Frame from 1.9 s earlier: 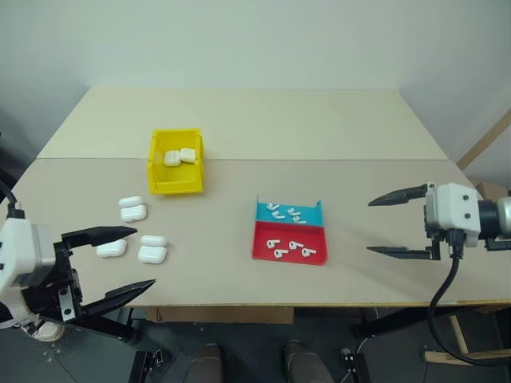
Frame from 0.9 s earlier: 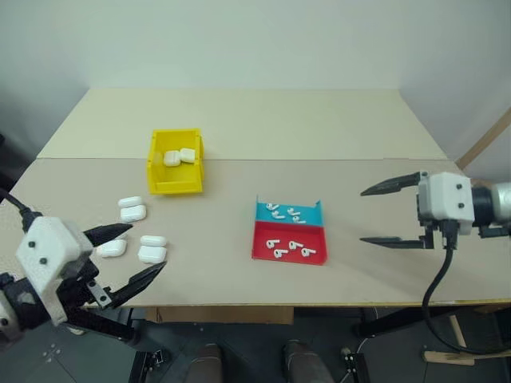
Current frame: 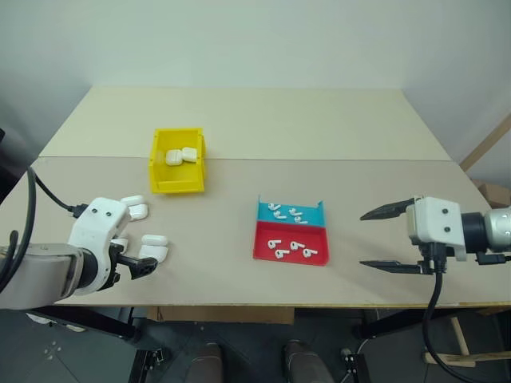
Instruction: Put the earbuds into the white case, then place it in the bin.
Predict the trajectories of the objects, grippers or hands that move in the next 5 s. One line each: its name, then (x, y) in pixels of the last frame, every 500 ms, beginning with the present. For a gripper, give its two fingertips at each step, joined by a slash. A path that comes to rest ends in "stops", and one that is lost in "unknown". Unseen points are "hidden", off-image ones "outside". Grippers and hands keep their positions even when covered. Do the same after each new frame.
white earbud charging case: (152, 249) (163, 246) (163, 246) (165, 245) (174, 240) (194, 228) (216, 220) (221, 248) (223, 267) (225, 271) (227, 271)
left gripper: (122, 248)/(157, 262) (144, 248)/(182, 255) (147, 248)/(184, 253) (150, 249)/(182, 252) (160, 243)/(189, 249) (182, 227)/(210, 242) (205, 215)/(233, 239) (212, 235)/(237, 267) (217, 249)/(237, 284) (220, 253)/(238, 289) (223, 252)/(241, 288)
right gripper: (360, 219)/(359, 262) (370, 223)/(372, 267) (378, 227)/(378, 271) (379, 229)/(377, 272) (373, 223)/(371, 267) (357, 209)/(356, 253) (340, 199)/(340, 243) (318, 225)/(322, 255) (308, 239)/(314, 260) (307, 243)/(312, 260) (307, 245)/(311, 259)

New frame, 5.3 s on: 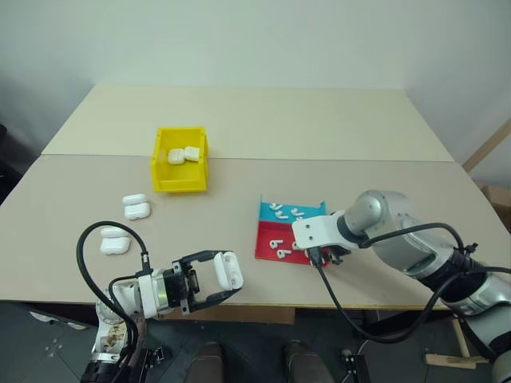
white earbud charging case: (228, 271) (229, 272) (228, 272) (220, 268) (206, 263) (203, 265) (204, 268) (210, 271) (212, 274) (213, 274) (214, 269)
white earbud: (283, 254) (282, 253) (273, 255) (261, 259) (261, 259) (261, 259) (261, 259) (261, 259) (261, 259) (262, 259) (264, 263)
left gripper: (224, 252)/(242, 288) (225, 253)/(242, 289) (224, 254)/(241, 290) (216, 251)/(233, 285) (202, 246)/(219, 280) (199, 247)/(217, 282) (200, 249)/(218, 285) (206, 252)/(224, 288) (208, 254)/(226, 290) (209, 254)/(227, 290) (210, 250)/(229, 285)
right gripper: (307, 247)/(310, 259) (306, 247)/(308, 258) (305, 249)/(307, 256) (308, 245)/(309, 251) (309, 238)/(310, 246) (302, 237)/(304, 249) (295, 238)/(297, 252) (292, 240)/(293, 252) (292, 241)/(293, 251) (292, 238)/(293, 248) (292, 223)/(292, 234)

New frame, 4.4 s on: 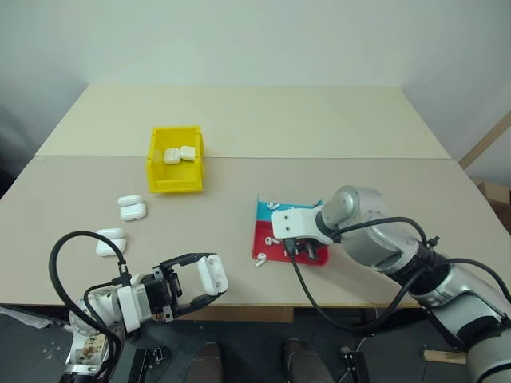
white earbud charging case: (213, 274) (214, 270) (215, 265) (225, 247) (236, 236) (245, 235) (248, 235) (248, 236) (250, 238) (241, 252) (228, 270)
white earbud: hidden hidden (294, 214) (293, 191) (287, 182) (270, 199) (257, 216) (252, 225) (255, 228) (246, 242) (232, 259)
left gripper: (209, 255)/(227, 291) (210, 251)/(229, 286) (211, 247)/(230, 281) (218, 230)/(242, 267) (229, 221)/(255, 261) (238, 218)/(263, 259) (240, 217)/(264, 260) (241, 219)/(265, 261) (243, 221)/(267, 264) (235, 235)/(256, 277) (222, 252)/(242, 291)
right gripper: (292, 241)/(293, 251) (292, 226)/(292, 236) (292, 211)/(292, 222) (291, 183)/(288, 199) (284, 173)/(281, 193) (266, 190)/(265, 209) (253, 207)/(253, 226) (248, 215)/(249, 234) (250, 215)/(251, 238) (267, 195)/(268, 225) (291, 180)/(292, 201)

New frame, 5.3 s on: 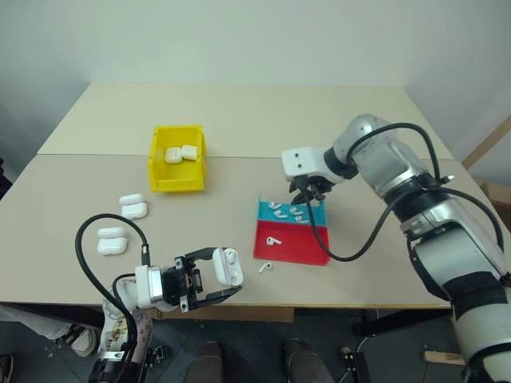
white earbud charging case: (228, 266) (230, 268) (232, 269) (232, 272) (233, 273) (234, 273) (234, 273) (234, 272) (235, 272) (235, 269) (247, 244)
white earbud: (231, 256) (233, 257) (235, 259) (235, 261) (236, 262) (237, 263) (237, 263) (238, 262) (238, 262) (238, 259) (250, 234)
white earbud: (295, 212) (294, 211) (293, 211) (293, 211) (293, 211) (293, 211) (293, 211) (293, 211) (292, 211) (291, 194) (317, 159)
left gripper: (222, 250)/(243, 286) (225, 251)/(245, 287) (227, 251)/(247, 288) (227, 253)/(247, 290) (228, 254)/(247, 291) (229, 255)/(247, 292) (229, 255)/(248, 291) (230, 254)/(248, 291) (230, 254)/(248, 291) (230, 251)/(249, 287) (240, 227)/(262, 265)
right gripper: (289, 190)/(291, 203) (289, 197)/(291, 210) (289, 203)/(291, 215) (289, 204)/(291, 216) (289, 205)/(291, 216) (289, 206)/(291, 216) (289, 206)/(291, 215) (289, 207)/(291, 215) (289, 207)/(291, 215) (288, 190)/(289, 199) (317, 153)/(311, 167)

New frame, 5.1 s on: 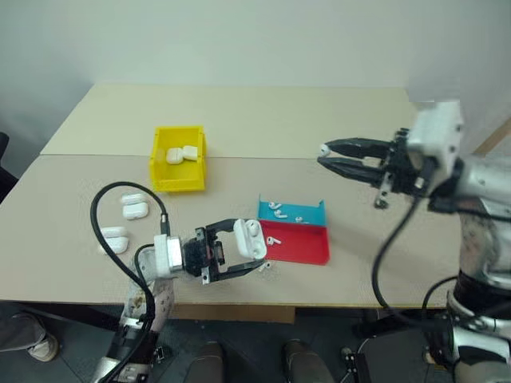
white earbud charging case: (250, 239) (257, 232) (259, 225) (261, 219) (262, 218) (262, 219) (260, 216) (259, 213) (273, 212) stops
white earbud: (253, 228) (261, 221) (263, 214) (264, 208) (266, 207) (266, 207) (263, 204) (261, 202) (275, 203) hidden hidden
white earbud: (324, 151) (321, 180) (294, 197) (278, 209) (270, 217) (269, 222) (268, 222) (267, 220) (280, 219) (283, 221) hidden
left gripper: (243, 222)/(265, 260) (249, 215)/(272, 257) (251, 208)/(276, 249) (253, 204)/(278, 243) (254, 203)/(279, 242) (255, 203)/(279, 243) (252, 202)/(276, 239) (251, 200)/(274, 234) (266, 197)/(281, 231) stops
right gripper: (324, 144)/(317, 160) (319, 172)/(313, 191) (291, 190)/(288, 208) (275, 201)/(274, 219) (268, 209)/(266, 227) (266, 214)/(264, 232) (268, 208)/(267, 248) (289, 177)/(285, 218) (259, 181)/(259, 185) (252, 209)/(252, 213) (263, 207)/(262, 211)

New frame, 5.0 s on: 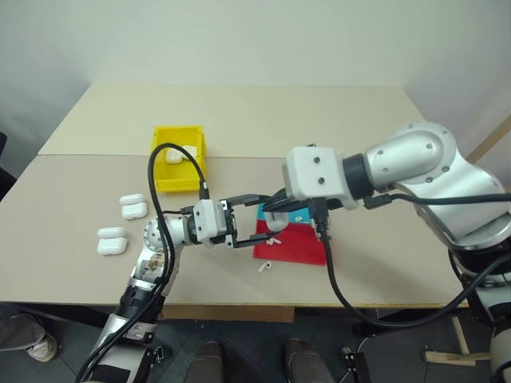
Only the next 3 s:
white earbud charging case: (275, 214) (269, 197) (244, 178) (215, 165) (186, 153) (181, 162) (179, 168)
left gripper: (268, 197)/(283, 231) (263, 186)/(279, 215) (236, 173)/(255, 195) (205, 163)/(227, 178) (175, 153)/(198, 160) (166, 172)/(195, 184) (172, 207)/(192, 234)
right gripper: (263, 207)/(262, 211) (285, 145)/(284, 149) (302, 152)/(302, 155) (308, 167)/(308, 170) (314, 183)/(314, 185) (329, 203)/(329, 205) (352, 231)/(352, 233)

